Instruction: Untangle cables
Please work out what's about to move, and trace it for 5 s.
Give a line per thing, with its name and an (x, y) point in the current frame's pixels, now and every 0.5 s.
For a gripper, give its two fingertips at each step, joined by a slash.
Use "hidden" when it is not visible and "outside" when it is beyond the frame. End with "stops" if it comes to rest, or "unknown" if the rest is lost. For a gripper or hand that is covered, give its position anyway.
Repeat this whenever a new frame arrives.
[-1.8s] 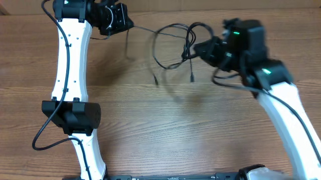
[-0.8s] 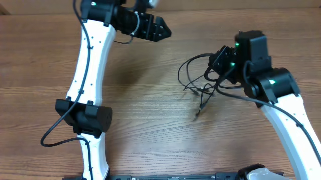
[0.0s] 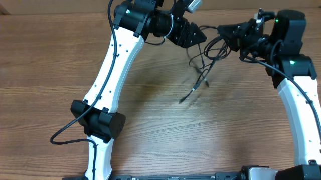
black cable with silver plugs: (213, 54) (218, 58) (222, 57) (226, 53) (226, 52) (226, 52) (215, 51) (186, 46) (184, 46) (183, 44) (180, 45)
thin black cable with white tag: (205, 59) (205, 64) (209, 64) (214, 62) (213, 60) (213, 59) (205, 65) (174, 58) (171, 58) (168, 56) (164, 54)
black USB cable: (205, 66) (207, 70) (211, 71) (215, 67) (215, 66) (216, 65) (205, 71) (177, 66) (175, 66) (174, 65) (168, 61)
robot's left gripper: (196, 32)/(206, 38) (209, 30)/(219, 39) (208, 30)/(217, 39) (222, 33)/(229, 44) (223, 28)/(229, 37) (229, 33)/(231, 36) (214, 37)/(214, 37) (187, 34)/(187, 34) (186, 33)/(186, 33) (187, 32)/(187, 32) (171, 14)/(171, 14)
robot's right gripper: (218, 29)/(218, 29) (216, 28)/(216, 28) (225, 26)/(225, 26) (227, 20)/(227, 20) (226, 20)/(226, 20) (226, 18)/(226, 18) (229, 15)/(230, 34) (219, 39)/(227, 49) (194, 49)/(203, 55) (188, 51)/(198, 56) (207, 67)/(216, 73)

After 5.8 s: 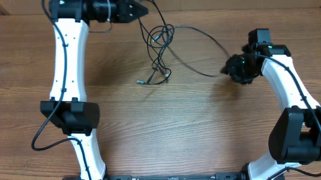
black cable with silver plugs: (173, 46) (177, 44) (178, 45) (178, 46) (179, 48) (179, 52) (180, 56) (183, 56) (191, 45) (205, 48) (171, 45)
thin black cable with white tag: (157, 50) (167, 51) (167, 52) (169, 55) (167, 54) (162, 52) (159, 49) (168, 53) (193, 40) (167, 51) (149, 45)
black USB cable: (156, 53) (163, 58) (164, 59) (164, 62) (163, 62) (162, 59) (161, 57) (166, 58) (184, 37) (166, 47) (152, 43)
robot's left gripper: (148, 11)/(148, 11) (172, 20)/(172, 20) (175, 21)/(175, 21) (174, 22)/(174, 22) (146, 13)/(146, 13) (162, 17)/(162, 17) (170, 19)/(170, 19) (169, 21)/(169, 21) (150, 31)/(150, 31) (148, 27)/(148, 27) (149, 10)/(149, 10)
robot's right gripper: (222, 71)/(231, 77) (199, 45)/(210, 51) (187, 32)/(195, 46) (185, 42)/(186, 42) (220, 63)/(227, 70) (187, 31)/(196, 36) (170, 31)/(177, 36) (168, 45)/(168, 45) (262, 19)/(262, 19) (294, 49)/(294, 51) (281, 46)/(293, 59)

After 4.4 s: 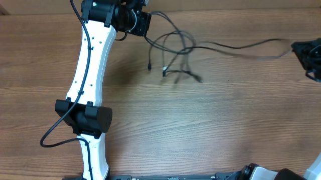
black cable with silver plugs: (211, 48) (172, 46) (169, 39) (168, 42) (165, 42) (176, 44) (171, 59) (181, 61) (187, 66) stops
thin black cable with white tag: (170, 52) (147, 46) (155, 40) (154, 48) (151, 50) (148, 40) (113, 41) (136, 37) (150, 54) (152, 56) (152, 50)
black USB cable: (169, 47) (150, 44) (157, 37) (157, 45) (154, 47) (153, 36) (115, 38) (138, 36) (154, 50) (157, 52) (156, 47)
robot's left gripper: (148, 27)/(148, 27) (147, 13)/(147, 13) (155, 1)/(155, 1) (155, 15)/(156, 15) (144, 12)/(144, 12) (105, 12)/(106, 12) (86, 6)/(87, 6) (122, 3)/(122, 3) (150, 21)/(150, 21) (151, 22)/(151, 22) (153, 23)/(153, 23)
robot's right gripper: (293, 46)/(294, 48) (294, 53)/(301, 63) (207, 33)/(221, 41) (170, 55)/(184, 46) (170, 60)/(171, 60) (224, 56)/(224, 56) (247, 83)/(247, 83) (207, 69)/(221, 72) (173, 49)/(182, 44) (167, 51)/(178, 48) (161, 42)/(172, 44)

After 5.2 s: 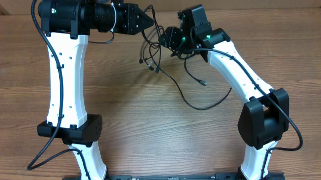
black cable with silver plugs: (187, 65) (196, 74) (207, 85) stops
thin black cable with white tag: (151, 47) (139, 44) (107, 33) (131, 73) (141, 93) stops
black USB cable: (154, 44) (149, 50) (129, 54) (147, 60) (163, 72) (162, 69) (164, 67) (164, 65) hidden (27, 74) (45, 66)
robot's left gripper: (152, 22)/(152, 22) (114, 9)/(114, 9) (98, 7)/(99, 7) (144, 23)/(145, 23) (164, 42)/(182, 49) (154, 51)/(171, 50) (168, 65)/(172, 65) outside outside outside outside/(6, 23)
robot's right gripper: (162, 40)/(173, 44) (183, 60)/(193, 66) (199, 66)/(210, 71) (203, 34)/(222, 41) (230, 32)/(248, 44) (229, 32)/(249, 44) (229, 33)/(249, 45) (229, 33)/(249, 45) (229, 34)/(249, 45) (229, 36)/(249, 48) (228, 36)/(250, 48)

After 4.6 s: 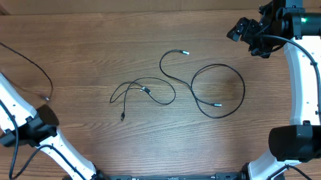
thin black cable with white tag: (141, 93) (141, 93) (141, 93) (135, 87) (129, 82) (108, 72) (45, 49) (49, 65) (52, 78) stops
black USB cable: (27, 74) (48, 65) stops
robot's left gripper: outside (3, 36)/(15, 19) (118, 41)/(136, 40) (147, 84)/(156, 95) (135, 95)/(135, 95) (97, 28)/(97, 28) outside outside/(28, 19) (121, 30)/(143, 34) (185, 74)/(201, 74) (188, 83)/(203, 83)
robot's right gripper: (229, 36)/(249, 48) (228, 35)/(250, 48) (229, 36)/(252, 48) (230, 38)/(253, 49) (230, 38)/(253, 50) (230, 39)/(253, 50) (230, 40)/(253, 51) (230, 41)/(253, 52) (235, 36)/(259, 47) (257, 32)/(279, 47) (256, 34)/(279, 49)

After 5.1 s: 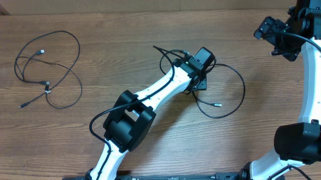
black cable with silver plugs: (207, 85) (207, 85) (171, 67) (135, 49) (94, 42) (63, 64) (65, 72) (67, 79) stops
robot's left gripper: (188, 85)/(201, 84) (189, 89)/(192, 89) (184, 87)/(184, 87) (162, 44)/(162, 44) (43, 23)/(43, 23) outside (15, 32)/(42, 15) (56, 13)/(89, 3) stops
robot's right gripper: (256, 34)/(279, 50) (256, 35)/(279, 50) (256, 35)/(279, 50) (256, 37)/(278, 52) (254, 36)/(277, 52) (253, 36)/(276, 51) (248, 34)/(271, 45) (265, 58)/(296, 65) (264, 57)/(295, 64) (264, 56)/(298, 56) (231, 91)/(258, 84)

